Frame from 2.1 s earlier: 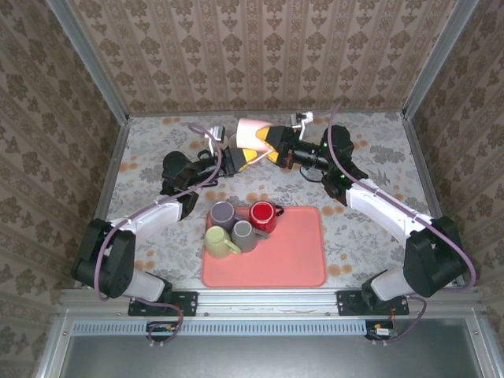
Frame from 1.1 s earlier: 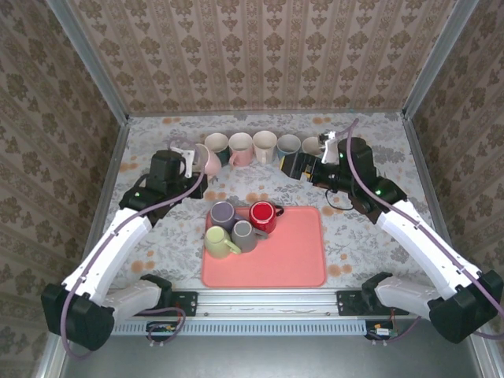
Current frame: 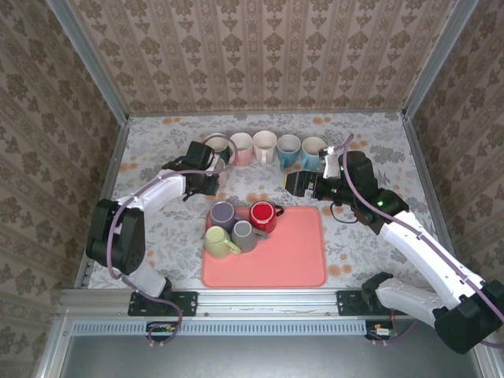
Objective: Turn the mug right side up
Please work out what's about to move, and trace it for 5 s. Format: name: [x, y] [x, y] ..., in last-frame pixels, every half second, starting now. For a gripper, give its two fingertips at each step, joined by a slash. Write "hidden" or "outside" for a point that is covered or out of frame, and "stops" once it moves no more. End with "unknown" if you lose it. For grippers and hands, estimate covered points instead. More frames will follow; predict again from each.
light green mug: [220, 242] [220, 242] [220, 242] [220, 242] [220, 242] [220, 242] [220, 243] [220, 249] [220, 254] [221, 255] [226, 241]
robot's left gripper: [209, 185]/[212, 186] [211, 186]/[216, 187] [206, 180]/[216, 183] [192, 183]/[204, 185] [163, 190]/[179, 187] [150, 194]/[165, 188] stops
robot's right gripper: [285, 180]/[307, 182] [285, 180]/[306, 183] [286, 182]/[308, 184] [250, 215]/[274, 199] [218, 234]/[238, 212] [204, 240]/[222, 220] [208, 248]/[224, 229] [209, 252]/[219, 236] [209, 259]/[221, 238] [210, 261]/[221, 242] [210, 250]/[224, 231]

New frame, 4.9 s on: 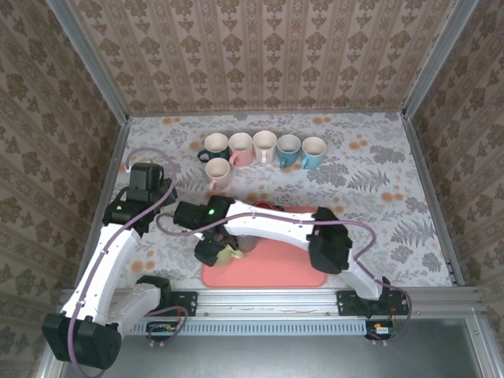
light green mug: [221, 253] [245, 195] [263, 173] [262, 163] [263, 161] [259, 160] [257, 160] [255, 161] [250, 153] [247, 168] [249, 172]
robot's left gripper: [151, 193]/[167, 187] [166, 188]/[182, 184] [220, 178]/[229, 178] [250, 183]/[256, 186] [239, 179]/[245, 181] [257, 179]/[258, 181] [257, 182]/[257, 182] [255, 182]/[256, 183] [246, 174]/[248, 175] [238, 187]/[241, 188] [239, 187]/[242, 188]
robot's right gripper: [210, 256]/[222, 237] [241, 191]/[259, 186] [261, 166]/[273, 173] [263, 155]/[270, 164] [264, 152]/[270, 162] [261, 151]/[261, 163] [260, 150]/[259, 160] [260, 151]/[259, 163] [279, 156]/[291, 166] [297, 171]/[319, 174] [300, 177]/[324, 177]

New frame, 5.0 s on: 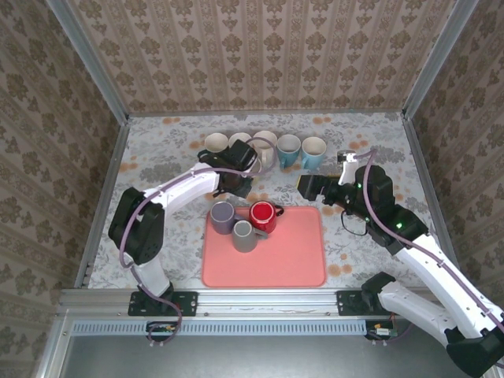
gray mug: [246, 236] [246, 236] [246, 236] [246, 236] [246, 236] [246, 236] [246, 236] [247, 243] [249, 250] [250, 251] [246, 203]
robot's left gripper: [239, 186]/[242, 188] [234, 189]/[237, 191] [232, 191]/[238, 193] [227, 185]/[236, 187] [212, 179]/[221, 181] [195, 186]/[205, 188] [196, 183]/[206, 185] [195, 183]/[205, 185] [195, 183]/[205, 185] [195, 183]/[205, 185] [203, 184]/[214, 186]
robot's right gripper: [300, 177]/[324, 177] [300, 181]/[324, 180] [301, 180]/[325, 179] [301, 182]/[325, 181] [258, 220]/[278, 199] [250, 248]/[248, 216] [241, 244]/[238, 216] [244, 245]/[242, 224] [251, 264]/[249, 239] [250, 262]/[249, 241] [247, 206]/[257, 189]

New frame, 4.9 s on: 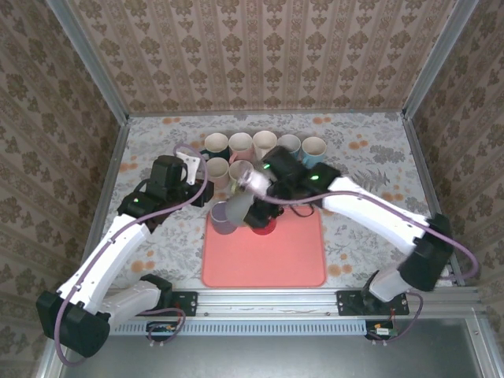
gray mug: [242, 209] [270, 162] [272, 146] [269, 153] [267, 161] [266, 160] [277, 159] [275, 163] [271, 170] [267, 173] [266, 174]
robot's left gripper: [201, 184]/[211, 186] [226, 182]/[239, 186] [251, 181]/[255, 185] [260, 179]/[260, 182] [262, 183]/[262, 184] [260, 185]/[261, 186] [271, 172]/[274, 174] [265, 183]/[268, 185] [262, 187]/[265, 189] [256, 190]/[259, 191] [253, 193]/[259, 195]
robot's right gripper: [244, 221]/[252, 202] [266, 166]/[277, 164] [269, 148]/[274, 149] [268, 156]/[268, 155] [263, 166]/[262, 164] [270, 173]/[273, 165] [317, 169]/[340, 164] [324, 180]/[351, 174] [320, 188]/[346, 180] [317, 193]/[343, 185] [317, 193]/[343, 185]

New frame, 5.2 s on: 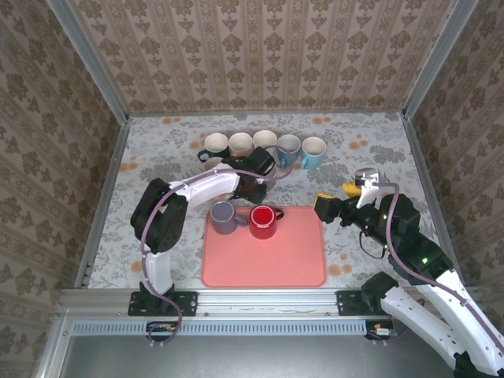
purple mug: [224, 217] [224, 217] [224, 217] [224, 217] [224, 217] [224, 217] [225, 214] [237, 193] [272, 144] [281, 129] [281, 130]
robot's left gripper: [251, 194]/[258, 197] [249, 178]/[256, 181] [194, 176]/[203, 177] [182, 175]/[192, 176] [179, 174]/[189, 174] [177, 173]/[188, 174] [177, 173]/[187, 173] [178, 170]/[195, 172] [233, 170]/[244, 174] [260, 159]/[266, 160] [267, 148]/[268, 149]
robot's right gripper: [316, 194]/[342, 186] [302, 201]/[324, 191] [244, 223]/[260, 197] [228, 225]/[239, 199] [238, 224]/[244, 209] [239, 222]/[243, 211] [239, 221]/[241, 218] [246, 201]/[248, 199] [274, 161]/[276, 161] [279, 149]/[279, 149] [275, 151]/[275, 152]

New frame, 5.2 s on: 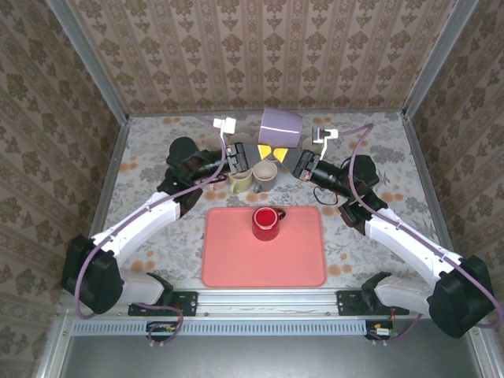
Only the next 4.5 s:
purple mug: [280, 130] [287, 136] [293, 141] [301, 166] [300, 178] [294, 178] [293, 178] [292, 179] hidden hidden
robot's left gripper: [270, 149]/[270, 149] [271, 151]/[271, 151] [272, 154]/[273, 154] [291, 182]/[292, 183] [289, 190]/[290, 190] [282, 191]/[284, 191] [279, 190]/[285, 192] [280, 183]/[287, 186] [234, 171]/[241, 173] [215, 172]/[222, 174]
robot's right gripper: [274, 152]/[274, 153] [274, 154]/[276, 155] [302, 165]/[319, 165] [345, 168]/[375, 171] [346, 176]/[378, 176] [341, 180]/[373, 179] [338, 181]/[370, 178] [329, 182]/[357, 173] [284, 223]/[293, 189] [273, 235]/[265, 205]

